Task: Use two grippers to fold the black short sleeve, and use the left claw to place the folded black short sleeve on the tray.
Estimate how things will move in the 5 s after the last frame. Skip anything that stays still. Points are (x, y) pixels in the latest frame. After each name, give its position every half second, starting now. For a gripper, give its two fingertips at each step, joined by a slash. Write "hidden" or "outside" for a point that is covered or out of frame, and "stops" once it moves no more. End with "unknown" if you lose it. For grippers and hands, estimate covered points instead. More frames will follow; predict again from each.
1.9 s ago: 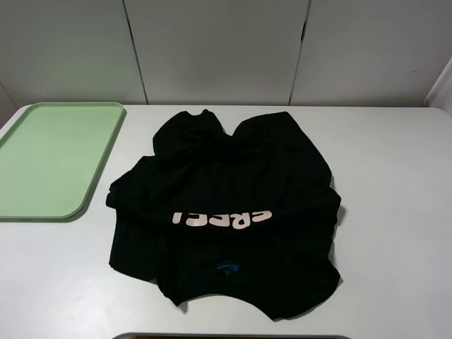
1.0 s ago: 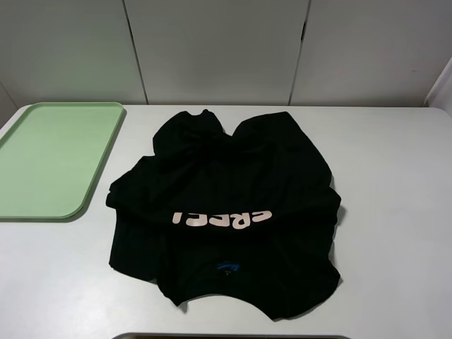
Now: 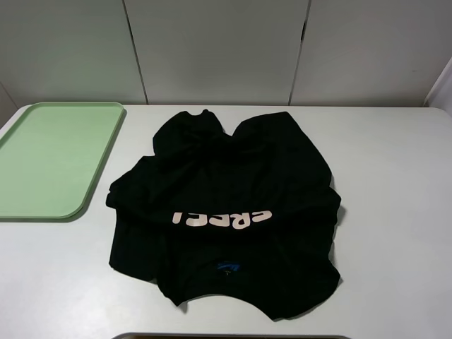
left gripper: outside outside outside (30, 187)/(7, 145) (52, 192)/(37, 149) (55, 202)/(43, 160) (54, 210)/(44, 169) (51, 209)/(46, 173) (71, 201)/(69, 172) (107, 203)/(103, 186) (131, 205)/(124, 192)
right gripper: outside outside (401, 148)/(449, 157) (364, 176)/(412, 177) (338, 188)/(371, 187) (326, 193)/(350, 201) (316, 198)/(333, 212) (316, 199)/(323, 206) (317, 198)/(321, 203) stops

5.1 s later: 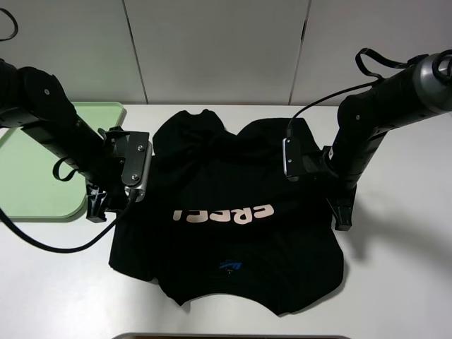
black short-sleeve shirt: (227, 211) (227, 211) (228, 211) (227, 194) (225, 175) (230, 133) (228, 121) (214, 175) (222, 151) (220, 149) (226, 167)
left gripper: (136, 205)/(127, 192) (134, 207)/(128, 198) (134, 202)/(132, 199) (128, 184)/(127, 180) (121, 164)/(121, 160) outside outside (90, 119)/(90, 115) (131, 100)/(131, 96) (133, 102)/(133, 98) (123, 148)/(126, 141)
right gripper: (317, 198)/(321, 203) (317, 198)/(321, 203) (319, 198)/(323, 203) (330, 164)/(333, 168) (341, 127)/(344, 131) outside outside (326, 80)/(327, 84) (308, 59)/(309, 63) (303, 73)/(304, 77) (312, 112)/(315, 115)

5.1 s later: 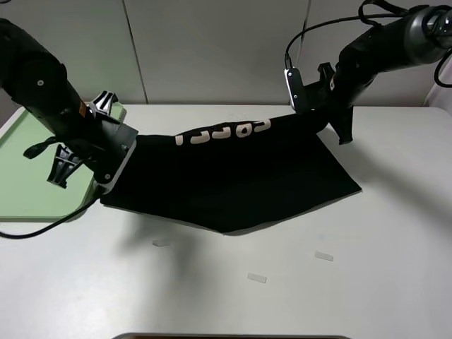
black short-sleeve shirt: (227, 171) (251, 174) stops
left gripper: (121, 157)/(124, 148) (64, 195)/(79, 167) (52, 193)/(69, 169) (45, 167)/(64, 150) outside outside outside outside outside outside outside
right gripper: (314, 119)/(317, 122) (340, 143)/(350, 147) (330, 140)/(342, 144) (319, 113)/(340, 112) outside outside outside outside outside (318, 20)/(335, 18) (295, 81)/(327, 80)

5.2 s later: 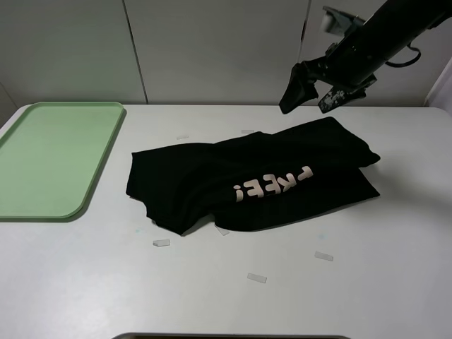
black short-sleeve shirt: (252, 174) (252, 174) (252, 174) (252, 174) (251, 175) (247, 176) (273, 165) (288, 159) (274, 165) (259, 170) (254, 171)
right gripper: (283, 111)/(323, 110) (317, 126)/(349, 131) (339, 134)/(366, 140) (344, 139)/(367, 147) (338, 142)/(349, 147) (331, 142)/(337, 145) (350, 123)/(354, 125) (347, 110)/(352, 112) (304, 126)/(308, 126) (279, 131)/(283, 131) (276, 122)/(280, 122)

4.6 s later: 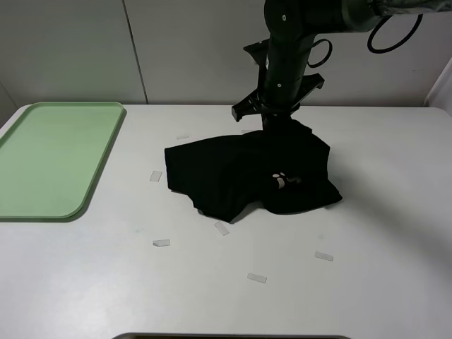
right gripper: (274, 131)/(278, 131) (276, 119)/(280, 119) (247, 131)/(254, 131) (238, 133)/(257, 135) (263, 135)/(282, 136) (256, 152)/(274, 156) (233, 164)/(248, 167) outside outside outside outside

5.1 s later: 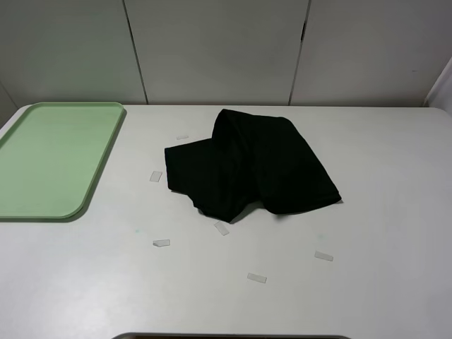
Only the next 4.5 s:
left gripper: outside outside outside outside outside outside outside (126, 143)/(123, 151) (161, 172)/(155, 178) (175, 168)/(169, 176)

